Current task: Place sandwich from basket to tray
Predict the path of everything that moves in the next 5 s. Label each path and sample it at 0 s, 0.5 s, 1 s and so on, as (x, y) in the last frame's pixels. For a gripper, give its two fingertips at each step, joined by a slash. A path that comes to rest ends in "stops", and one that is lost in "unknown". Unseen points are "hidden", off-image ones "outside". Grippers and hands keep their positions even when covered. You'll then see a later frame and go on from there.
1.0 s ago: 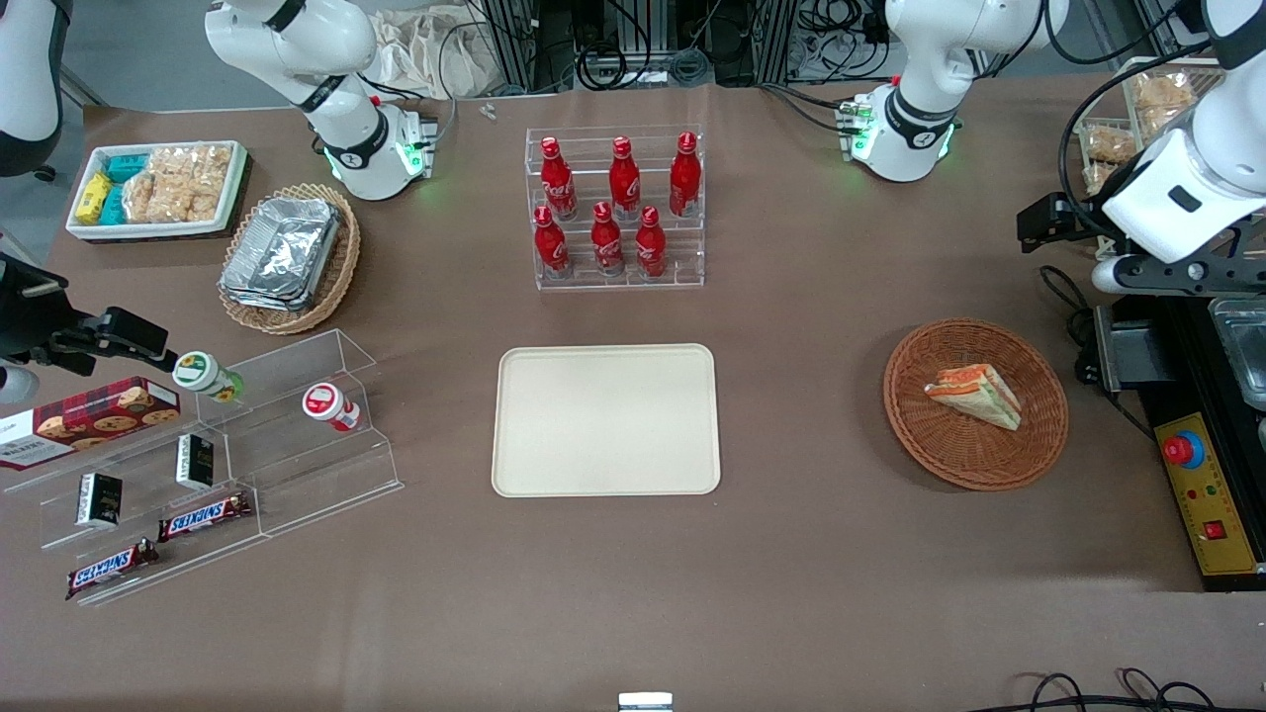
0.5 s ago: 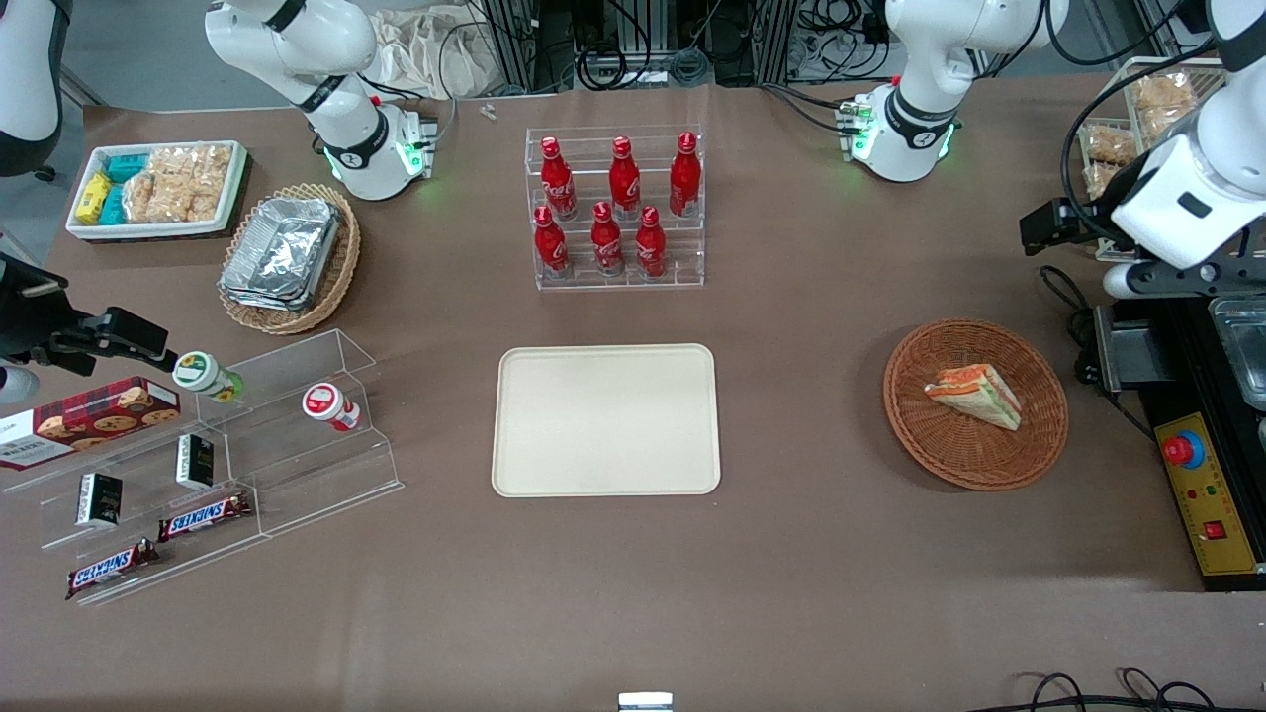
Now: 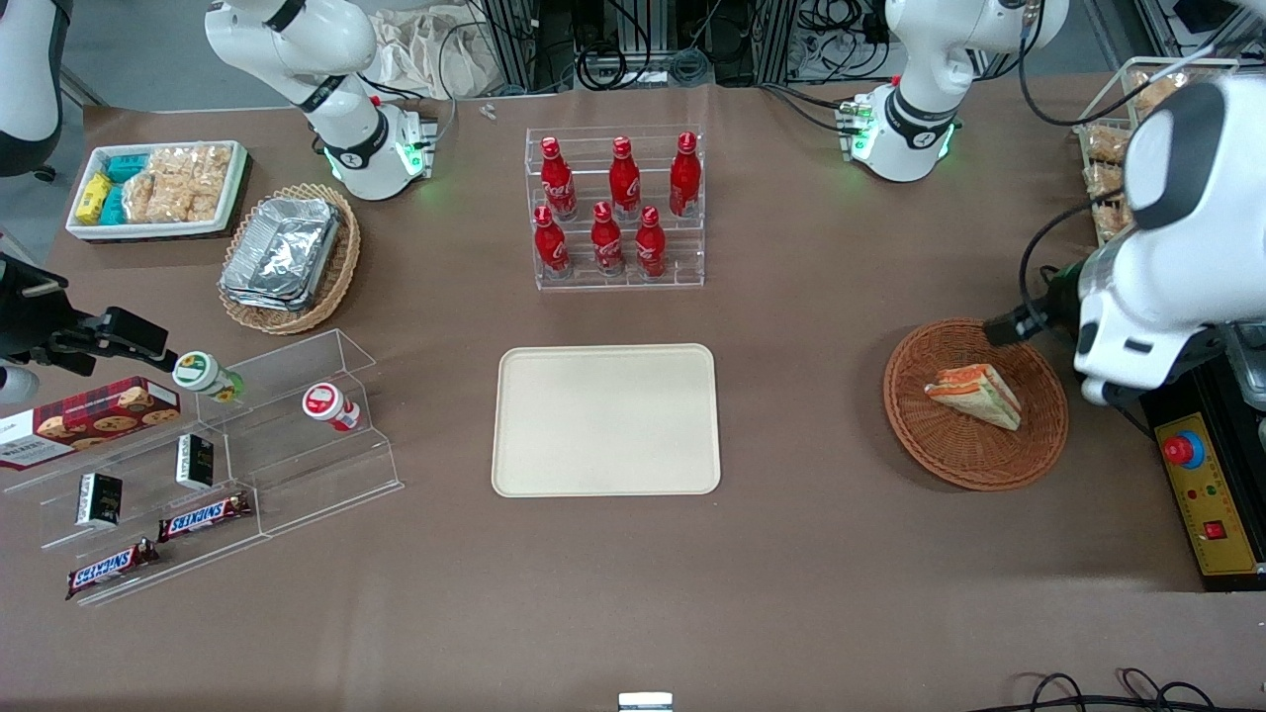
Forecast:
wrapped triangular sandwich: (977, 394) (977, 394) (975, 386) (973, 378) (971, 372) hidden hidden hidden (682, 398) stops
gripper: (993, 330)/(1058, 295) (995, 388)/(1031, 340) (985, 401)/(1010, 355) (974, 403)/(990, 370) (972, 371)/(983, 355) (878, 304)/(890, 299) (732, 305)/(745, 304) (685, 366)/(696, 366) (675, 390)/(688, 390) (661, 391)/(700, 392) (692, 387)/(751, 382)

